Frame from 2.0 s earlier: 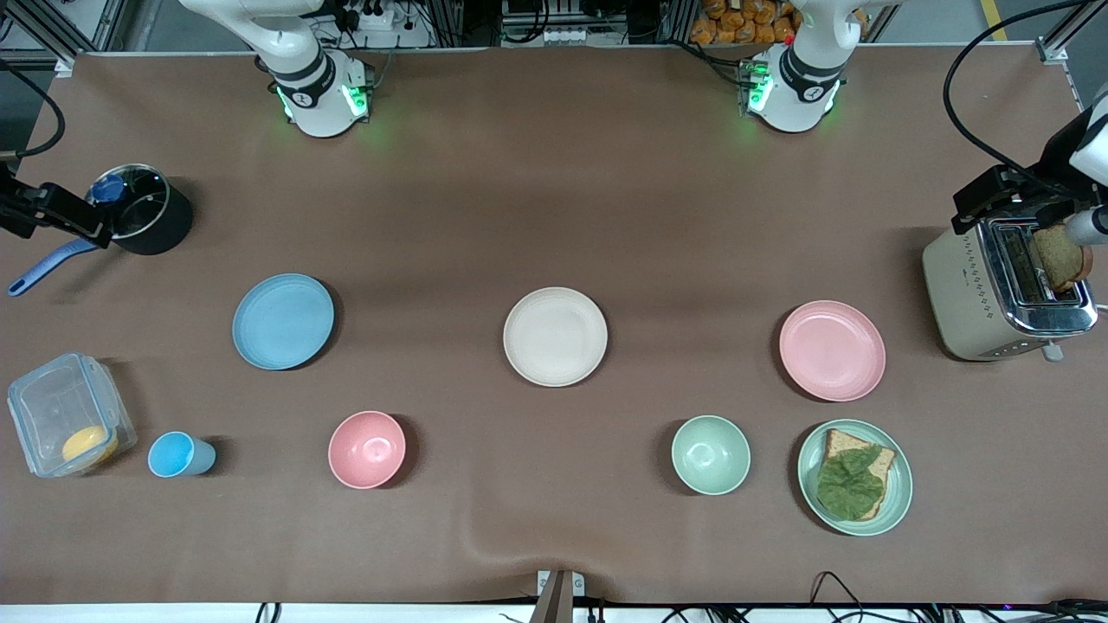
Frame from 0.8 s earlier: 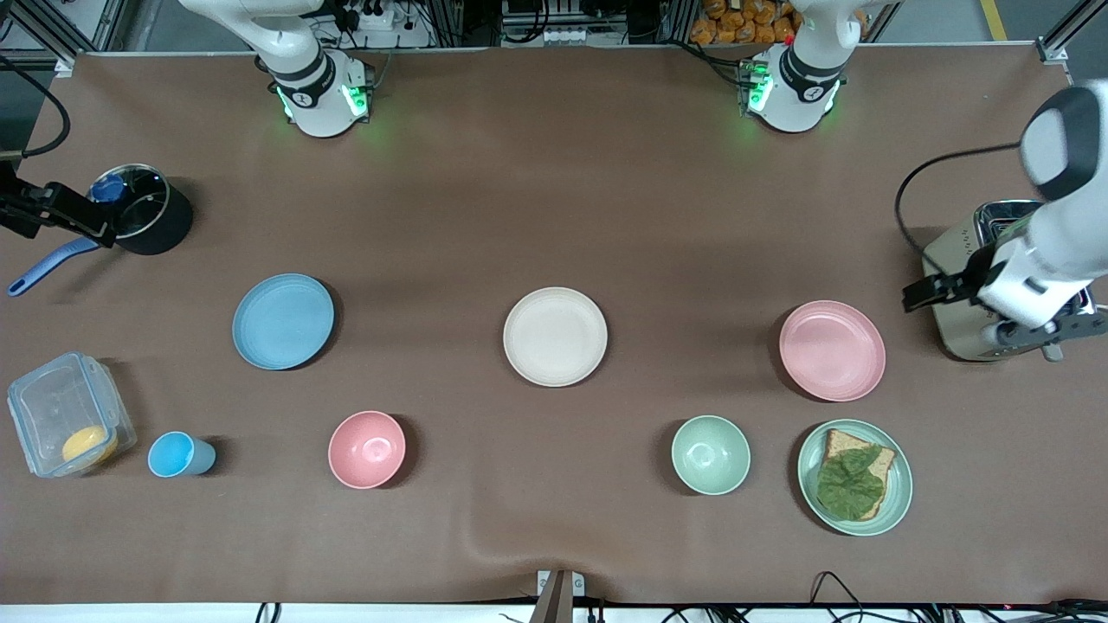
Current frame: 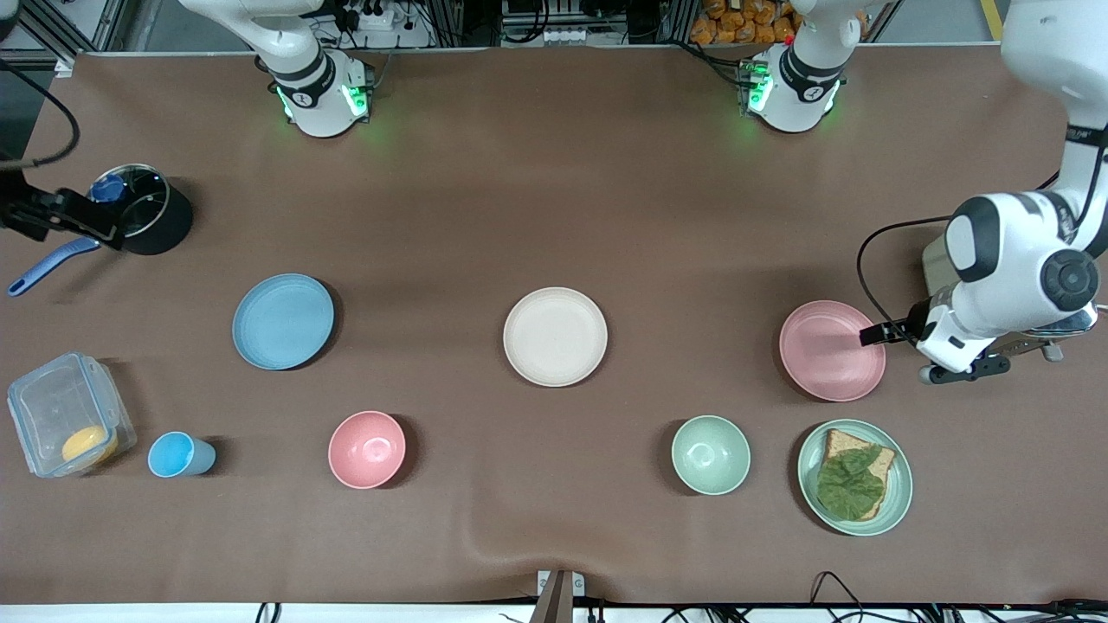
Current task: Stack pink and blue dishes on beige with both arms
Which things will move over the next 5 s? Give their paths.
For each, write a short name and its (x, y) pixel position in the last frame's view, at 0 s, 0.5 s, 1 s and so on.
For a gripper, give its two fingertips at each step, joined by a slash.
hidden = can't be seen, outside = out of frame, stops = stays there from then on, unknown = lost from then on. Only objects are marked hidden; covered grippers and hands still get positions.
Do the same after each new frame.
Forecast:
pink plate: (833, 350) (833, 350) (833, 350) (833, 350) (803, 354) (766, 359) (705, 353) (624, 329) (590, 320) (575, 322) (560, 325)
robot's left gripper: (865, 342)/(910, 334) (858, 342)/(900, 333) (859, 344)/(899, 334) (862, 345)/(889, 339) (870, 346)/(875, 345) (837, 357)/(839, 357) (758, 343)/(760, 343) (661, 313)/(664, 313) (629, 313)/(632, 313) (609, 317)/(612, 317) (604, 319)/(606, 319)
robot's right gripper: (49, 235)/(118, 243) (112, 296)/(168, 299) (172, 320)/(220, 317) (196, 315)/(238, 309) (217, 316)/(256, 311) (241, 315)/(255, 313) (242, 315)/(244, 314) stops

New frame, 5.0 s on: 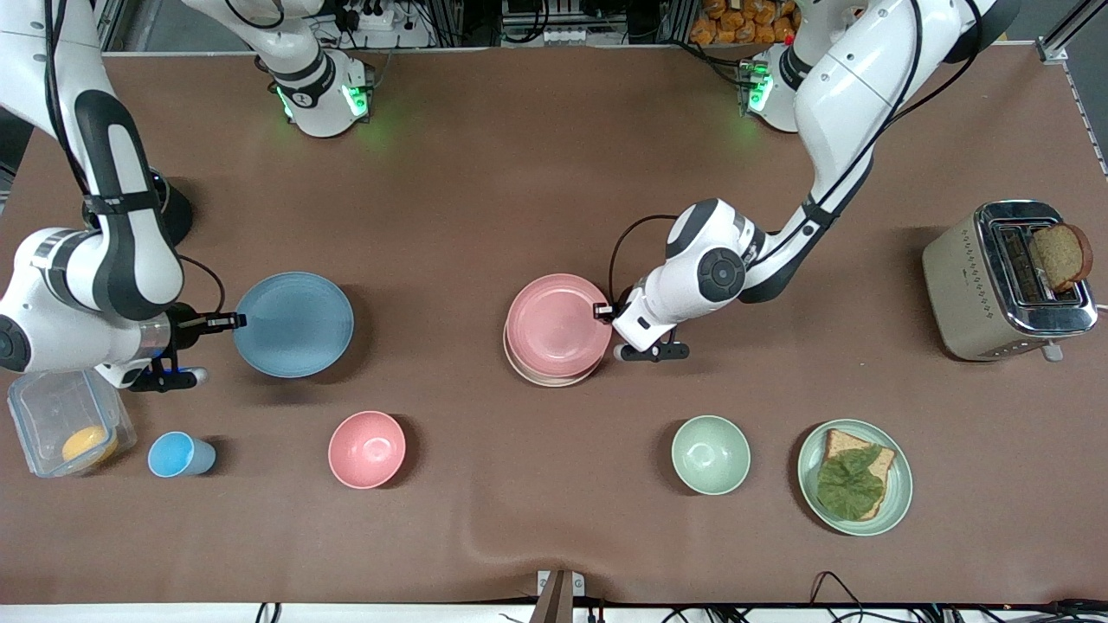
blue plate: (293, 324) (318, 325) (373, 325) (424, 325) (484, 328) (544, 332) (556, 334) stops
robot's left gripper: (603, 319)/(606, 319) (602, 324)/(604, 324) (599, 327)/(605, 327) (592, 342)/(627, 342) (733, 346)/(788, 343) (887, 293)/(955, 290) (911, 264)/(984, 259) (919, 242)/(995, 236) (920, 238)/(995, 234) (921, 227)/(999, 224) (921, 226)/(997, 222)
robot's right gripper: (241, 320)/(243, 319) (263, 319)/(266, 319) (319, 314)/(322, 314) (377, 309)/(379, 310) (459, 309)/(461, 310) (502, 317)/(504, 317) (502, 317)/(518, 319) (463, 336)/(502, 343) (335, 342)/(377, 348) (210, 346)/(260, 349) (110, 275)/(169, 279)

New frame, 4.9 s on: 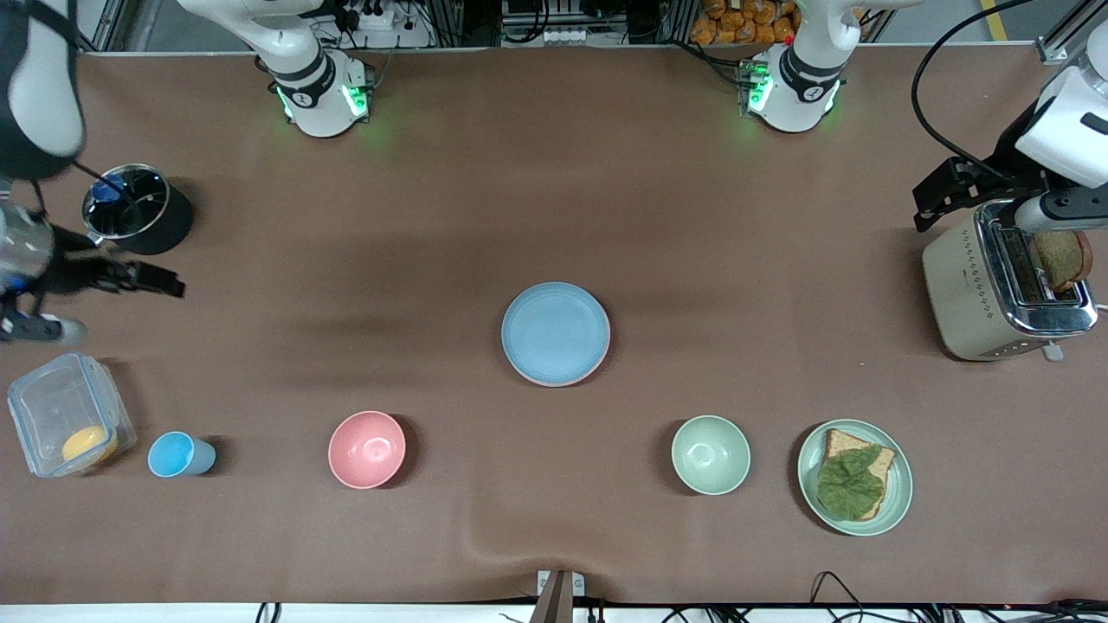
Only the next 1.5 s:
robot's right gripper: (122, 286)/(180, 290) (67, 231)/(133, 236) stops

